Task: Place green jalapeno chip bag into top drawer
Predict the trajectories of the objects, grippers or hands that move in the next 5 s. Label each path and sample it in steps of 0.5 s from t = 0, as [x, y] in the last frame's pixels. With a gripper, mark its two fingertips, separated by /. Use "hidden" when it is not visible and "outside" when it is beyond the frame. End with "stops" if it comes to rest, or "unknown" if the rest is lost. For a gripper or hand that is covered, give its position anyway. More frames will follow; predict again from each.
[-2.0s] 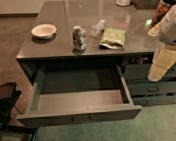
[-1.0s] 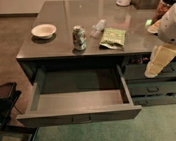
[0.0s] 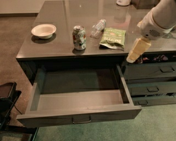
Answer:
robot gripper: [130, 61]/[138, 25] [125, 55]/[136, 22] [126, 55]/[136, 23] [121, 51]/[132, 22] [117, 48]/[127, 20] [113, 45]/[123, 20] [111, 45]/[121, 21] [110, 46]/[119, 25] [108, 47]/[117, 29] [109, 45]/[115, 32] [110, 43]/[114, 35]

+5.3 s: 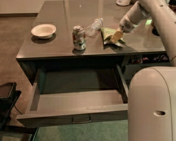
green jalapeno chip bag: [113, 37] [114, 38] [114, 38] [115, 38] [119, 39] [122, 39] [124, 40] [131, 39] [132, 40] [129, 44] [124, 59]
robot gripper: [111, 42]/[113, 37] [113, 41]/[114, 37] [113, 42]/[114, 37] [114, 42]/[115, 36] [118, 42]/[118, 35] [121, 42]/[120, 34] [123, 42]/[123, 34] [132, 39]/[129, 31] [134, 41]/[131, 33] [131, 45]/[129, 36] [127, 59]/[124, 51]

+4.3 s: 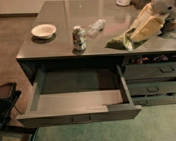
green jalapeno chip bag: [131, 39] [126, 54] [118, 72] [110, 86] [101, 89] [96, 86] [95, 86] [92, 84] [88, 83] [86, 82] [85, 82]
robot gripper: [132, 40]/[130, 31] [128, 54]/[125, 46] [122, 73]/[119, 65] [113, 88]/[111, 80] [104, 91]/[102, 84] [99, 89]/[98, 82] [97, 88]/[96, 82] [93, 86]/[92, 81] [90, 85]/[89, 80] [88, 85]/[87, 80] [87, 87]/[86, 82]

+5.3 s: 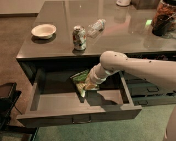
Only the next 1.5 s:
robot gripper: [86, 88]/[85, 83] [86, 89]/[86, 83] [86, 91]/[87, 80] [86, 93]/[88, 76]

